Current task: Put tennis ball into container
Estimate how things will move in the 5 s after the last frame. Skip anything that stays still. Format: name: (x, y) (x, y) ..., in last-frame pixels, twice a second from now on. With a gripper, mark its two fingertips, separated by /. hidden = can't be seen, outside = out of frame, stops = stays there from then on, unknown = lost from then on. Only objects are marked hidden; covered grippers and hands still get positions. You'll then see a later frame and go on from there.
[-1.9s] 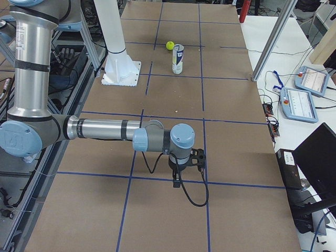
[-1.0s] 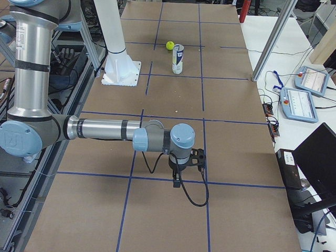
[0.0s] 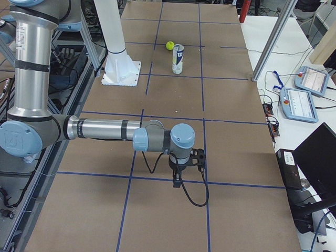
yellow tennis ball: (170, 46) (170, 46) (170, 46) (170, 46) (170, 46) (170, 46) (170, 46) (170, 46) (172, 42) (174, 36) (182, 21)
robot's left gripper: outside/(194, 2) (190, 11)/(190, 16) (181, 28)/(182, 32) (175, 37)/(176, 43) (173, 42)/(174, 48) (172, 44)/(172, 49) (170, 46)/(171, 51) (170, 46)/(170, 52) (170, 48)/(170, 51) (175, 37)/(175, 41) (183, 20)/(183, 24)

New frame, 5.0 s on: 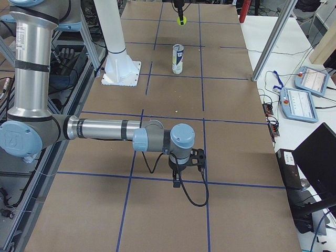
yellow tennis ball: (182, 20) (182, 26) (183, 31) (183, 36) (180, 40) (179, 44) (179, 47) (178, 50) stops
robot's left gripper: (183, 20)/(183, 24) (183, 21)/(185, 25) (184, 33)/(186, 37) (180, 40)/(183, 45) (178, 43)/(180, 48) (178, 44)/(180, 49) (178, 42)/(181, 48) (178, 39)/(180, 46) (193, 20)/(192, 26) outside/(202, 5) outside

